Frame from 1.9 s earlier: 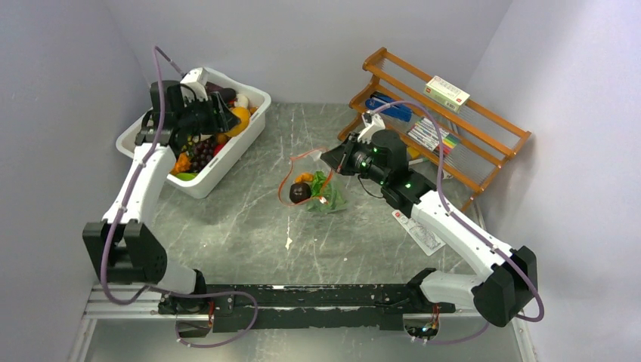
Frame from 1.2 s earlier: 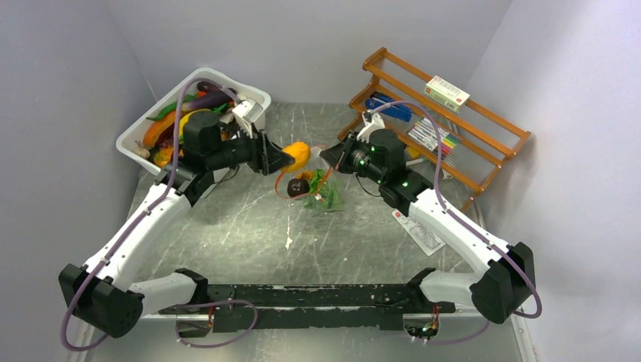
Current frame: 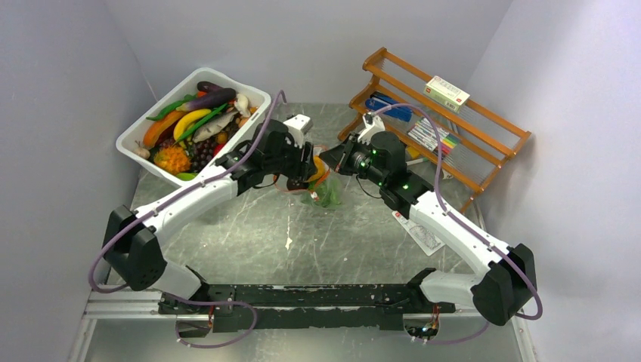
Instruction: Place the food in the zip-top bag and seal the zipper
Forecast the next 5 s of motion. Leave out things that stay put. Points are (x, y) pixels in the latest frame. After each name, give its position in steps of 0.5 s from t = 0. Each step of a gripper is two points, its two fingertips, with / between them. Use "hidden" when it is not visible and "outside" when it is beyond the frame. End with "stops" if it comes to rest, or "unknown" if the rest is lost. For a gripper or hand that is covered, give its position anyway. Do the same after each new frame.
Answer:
dark purple round fruit: (296, 182) (299, 183) (301, 186) (302, 190) stops
robot's left gripper: (303, 163)/(316, 170) (304, 159)/(321, 167) (298, 154)/(324, 168) (277, 137)/(307, 149) (215, 121)/(244, 120) (212, 106)/(221, 103) (227, 100)/(233, 97) (238, 108)/(245, 104) (239, 105)/(241, 104) (232, 95)/(234, 94) (232, 105)/(234, 104)

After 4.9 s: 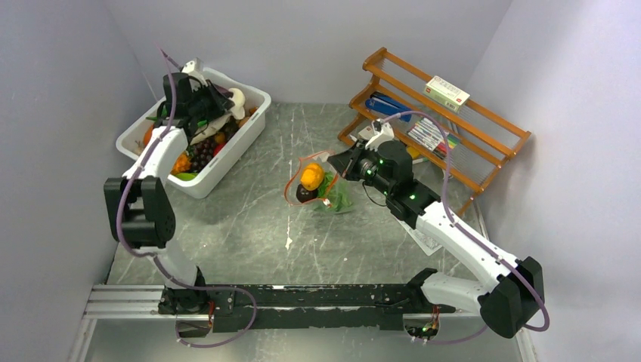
clear zip-top bag with red zipper: (319, 184) (318, 184) (317, 184) (319, 183) (322, 182) (318, 181) (314, 181) (312, 187) (309, 192) (309, 194) (307, 197)
yellow-orange toy fruit: (312, 177) (310, 177) (309, 177) (310, 177) (312, 178) (308, 178) (304, 178) (301, 184) (297, 190) (295, 193) (292, 194)
white toy mushroom: (235, 102) (264, 138) (293, 169) (313, 179) (320, 181) (315, 184) (309, 188) (310, 194) (311, 200) (309, 202) (306, 204)
green toy lettuce: (334, 194) (333, 194) (333, 194) (336, 193) (340, 190) (336, 188) (331, 186) (327, 191) (322, 195) stops
dark purple round fruit: (306, 192) (305, 192) (304, 192) (305, 191) (308, 192) (305, 193) (301, 194) (300, 201) (298, 208) stops
robot's left gripper: (232, 104)/(233, 103) (247, 134)/(248, 134) (291, 167)/(292, 167) (310, 173)/(311, 174) (320, 176)/(322, 176) (315, 173)/(329, 179) (292, 154)/(308, 162) (270, 160)/(292, 173) (276, 168)/(292, 181) (278, 160)/(291, 177) (289, 172)/(293, 179)
robot's right gripper: (329, 158)/(330, 158) (326, 157)/(327, 158) (324, 158)/(325, 158) (323, 156)/(324, 157) (319, 158)/(320, 159) (317, 159)/(318, 159) (313, 154)/(314, 154) (311, 159)/(312, 159) (308, 161)/(308, 161) (304, 165)/(304, 165) (300, 167)/(300, 168)

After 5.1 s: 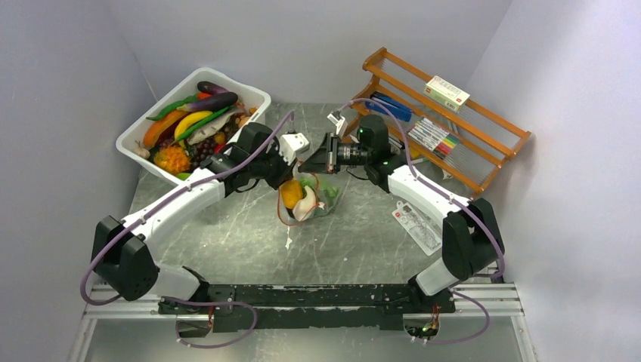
clear zip-top bag with red zipper: (306, 197) (296, 198) (295, 201) (296, 200) (296, 197) (294, 188) (295, 197) (301, 226) (290, 216) stops
yellow-orange toy fruit: (291, 194) (280, 195) (280, 199) (280, 198) (277, 192) (271, 178) (276, 181) (293, 202) (270, 209) (264, 215) (264, 215)
white toy mushroom: (306, 204) (281, 210) (286, 215) (284, 215) (281, 208) (275, 187) (276, 186) (283, 205) (273, 216) (272, 223) (272, 223)
green toy lettuce: (319, 194) (309, 198) (309, 196) (312, 196) (312, 196) (312, 195) (310, 208) (308, 236) (306, 219) (307, 214) (307, 214)
dark purple round fruit: (295, 209) hidden hidden hidden hidden hidden (277, 206) (283, 224) (282, 227) stops
robot's left gripper: (291, 174)/(293, 177) (284, 178)/(285, 179) (287, 179)/(288, 179) (287, 178)/(288, 179) (286, 177)/(287, 178) (275, 167)/(277, 167) (263, 159)/(265, 160) (271, 163)/(278, 183) (282, 153)/(279, 184) (294, 171)/(289, 200) (299, 176)/(296, 199)
robot's right gripper: (298, 169)/(299, 169) (295, 160)/(302, 160) (299, 209)/(308, 195) (302, 230)/(306, 212) (295, 224)/(298, 209) (301, 199)/(302, 198) (313, 187)/(313, 186) (309, 202)/(309, 200) (296, 191)/(296, 190) stops

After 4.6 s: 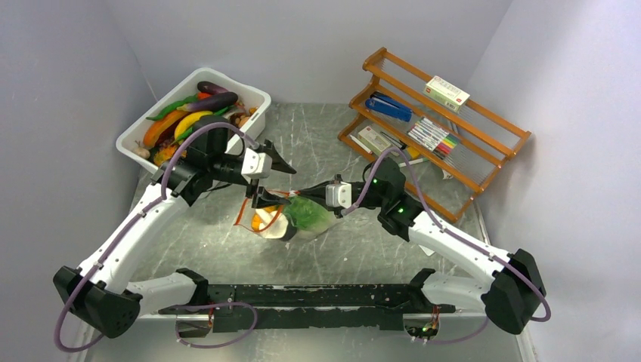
yellow-orange toy fruit: (264, 216) (264, 215) (264, 214) (265, 213) (265, 214) (264, 224) (272, 211) (275, 205) (274, 219) (273, 228) (273, 225)
white toy mushroom: (272, 224) (272, 223) (272, 222) (273, 221) (273, 221) (274, 229) (280, 216) (281, 212) (283, 223) stops
dark purple round fruit: (285, 230) (285, 230) (285, 229) (286, 229) (286, 229) (288, 233) (295, 221) (295, 220) (296, 227) stops
robot's left gripper: (296, 172)/(291, 201) (300, 180)/(298, 199) (299, 186)/(297, 201) (298, 190)/(297, 195) (297, 188)/(297, 191) (297, 188)/(297, 191) (295, 184)/(295, 187) stops
robot's right gripper: (298, 193)/(298, 192) (298, 191)/(298, 190) (298, 190)/(298, 188) (299, 190)/(299, 189) (300, 193)/(300, 183) (298, 191)/(298, 183) (299, 181)/(300, 180) (302, 182)/(302, 181) (302, 184)/(303, 173) (296, 187)/(296, 176) (295, 181)/(295, 180)

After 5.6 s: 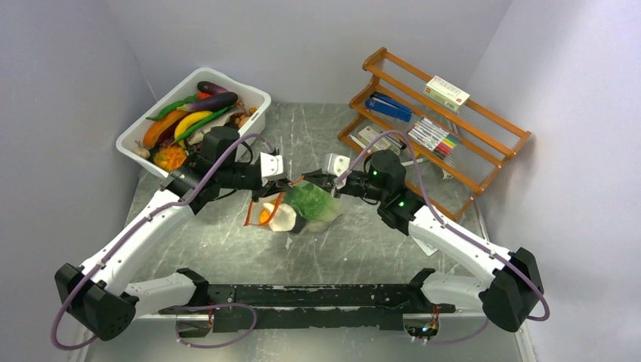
yellow-orange toy fruit: (270, 214) (267, 214) (263, 216) (262, 217) (262, 214) (263, 210) (262, 207) (263, 204) stops
white toy mushroom: (281, 217) (281, 215) (278, 217) (277, 219) (277, 217) (277, 214) (278, 209) stops
dark purple round fruit: (295, 223) (291, 222) (289, 224) (288, 226) (287, 225) (287, 223) (285, 219) (283, 216) (282, 214) (279, 215) (274, 217)
robot's left gripper: (291, 185)/(291, 187) (289, 186)/(290, 189) (287, 191)/(287, 193) (287, 191)/(287, 193) (289, 190)/(289, 193) (289, 187)/(289, 190) (288, 184)/(288, 187) (284, 183)/(285, 186) stops
robot's right gripper: (302, 175)/(302, 174) (311, 164)/(312, 162) (316, 163)/(320, 153) (308, 195)/(306, 162) (294, 192)/(292, 178) (294, 183)/(294, 181) (305, 174)/(305, 172) (313, 168)/(313, 166) (320, 163)/(321, 162) (323, 167)/(325, 156) (299, 192)/(297, 166)

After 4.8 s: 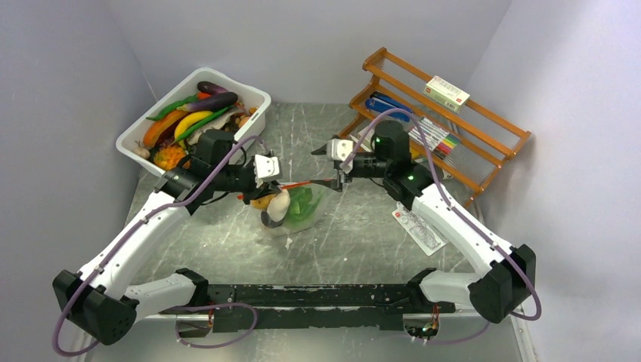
clear zip-top bag with red zipper: (288, 205) (288, 206) (294, 200) (304, 191) (306, 188) (305, 186) (305, 191) (311, 230) (314, 251) (315, 251) (319, 243)
yellow-orange toy fruit: (262, 199) (265, 200) (273, 194) (286, 184) (286, 181) (288, 179) (290, 185) (293, 238) (294, 266) (294, 266) (299, 259)
white toy mushroom: (278, 205) (283, 204) (291, 197) (304, 185) (305, 183) (306, 180) (306, 185) (306, 235) (306, 262) (306, 262) (312, 254)
green toy lettuce: (301, 205) (302, 204) (310, 197) (318, 187) (320, 186) (318, 184) (316, 187) (318, 216) (319, 231) (319, 231) (320, 223)
dark purple round fruit: (272, 217) (276, 217) (283, 211) (295, 201) (295, 198) (293, 196) (292, 200) (290, 230) (289, 247) (289, 246) (293, 241)
small orange food piece: hidden hidden hidden (291, 209) (290, 205) (288, 204) (285, 206) (285, 220) stops
robot's left gripper: (280, 187)/(280, 190) (282, 185)/(282, 188) (280, 184)/(280, 187) (273, 185)/(273, 188) (271, 183)/(272, 186) (275, 173)/(275, 176) (281, 174)/(281, 177) (289, 187)/(289, 191) (284, 187)/(288, 204) (269, 219)/(284, 224) (266, 220)/(285, 220)
robot's right gripper: (310, 180)/(311, 154) (296, 195)/(295, 176) (305, 179)/(305, 177) (318, 166)/(319, 165) (321, 164)/(322, 163) (320, 154)/(321, 153) (320, 159)/(335, 136) (333, 149)/(361, 139) (340, 157)/(369, 154) (328, 204)/(343, 204) (326, 189)/(327, 189)

